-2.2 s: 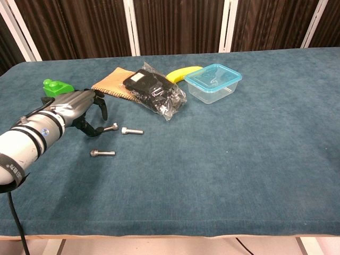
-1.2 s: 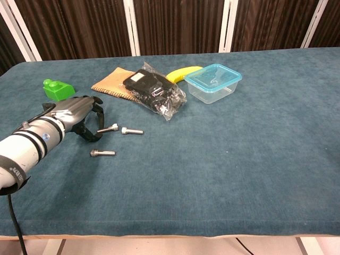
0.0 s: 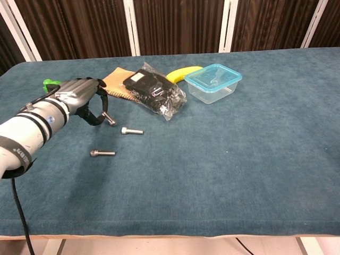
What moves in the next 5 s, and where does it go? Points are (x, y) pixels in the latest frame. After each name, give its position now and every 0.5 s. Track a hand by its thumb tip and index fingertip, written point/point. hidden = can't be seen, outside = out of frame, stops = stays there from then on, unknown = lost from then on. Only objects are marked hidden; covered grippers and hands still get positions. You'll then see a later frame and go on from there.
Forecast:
left robot hand: (104, 117)/(105, 112) (109, 117)/(112, 112) (115, 116)/(121, 100) (135, 126)/(143, 110) (133, 137)/(140, 124) (135, 137)/(140, 129) (137, 138)/(140, 132) (139, 135)/(141, 129) (140, 129)/(141, 123) (140, 129)/(141, 124) (136, 134)/(137, 128)

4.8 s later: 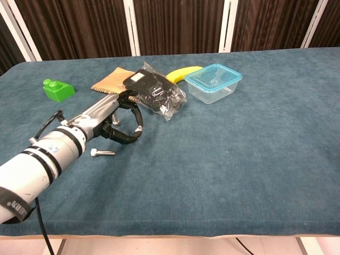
silver bolt: (138, 131) (130, 137) (106, 154) (94, 159) (89, 161) stops
silver bolt: (103, 153) (103, 153) (103, 153) (103, 153) (103, 153) (103, 153) (103, 153) (103, 153) (103, 153) (103, 153) (111, 149)
left robot hand: (140, 132)/(141, 126) (131, 136)/(132, 130) (107, 152)/(108, 146) (94, 157)/(94, 150) (87, 160)/(89, 153) (84, 151)/(91, 131) (99, 145)/(106, 128) (110, 153)/(117, 138) (112, 160)/(117, 148) (112, 157)/(115, 151) (118, 151)/(120, 145)

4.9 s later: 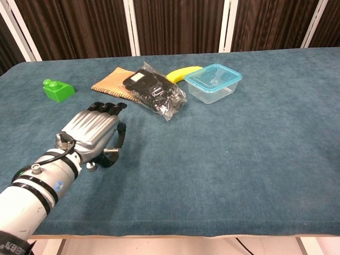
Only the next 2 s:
silver bolt: (107, 151) (124, 140) (127, 141) stops
left robot hand: (116, 154)/(118, 148) (123, 141)/(125, 134) (125, 141)/(126, 134) (125, 141)/(127, 133) (126, 139)/(131, 126)

